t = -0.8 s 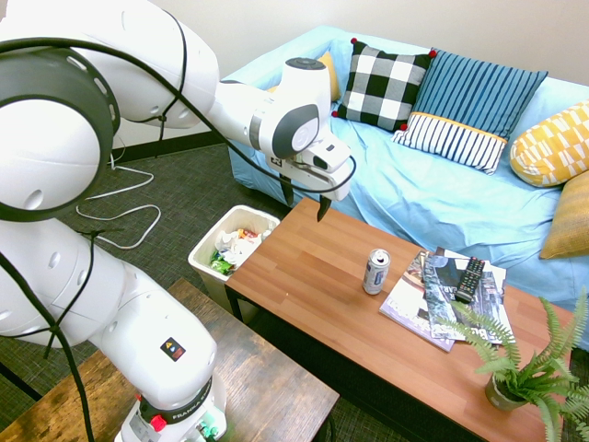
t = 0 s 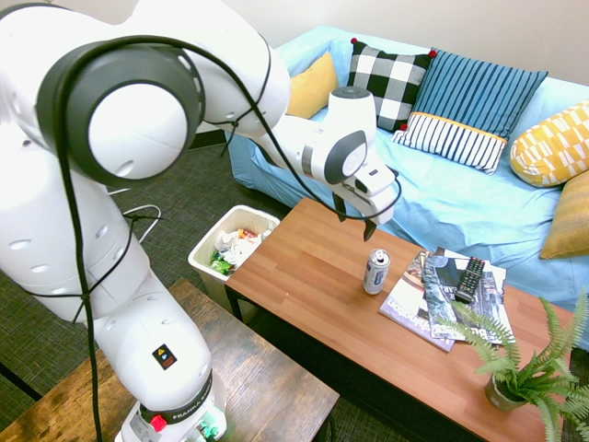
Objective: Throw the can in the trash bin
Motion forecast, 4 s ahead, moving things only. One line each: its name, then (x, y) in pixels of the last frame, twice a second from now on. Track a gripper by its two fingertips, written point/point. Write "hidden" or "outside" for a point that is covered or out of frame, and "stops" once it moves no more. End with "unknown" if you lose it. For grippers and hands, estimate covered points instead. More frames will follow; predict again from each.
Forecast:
silver drink can: (375, 272) (375, 272) (375, 272) (375, 272) (375, 272) (374, 270) (364, 260) (310, 223) (256, 187)
gripper: (365, 235)/(343, 218) (387, 253)/(368, 234) (391, 267)/(374, 247) (386, 276)/(371, 257) (387, 282)/(372, 263) (384, 280)/(373, 266) (380, 260)/(373, 252) (315, 181)/(307, 176) (257, 176)/(250, 173)

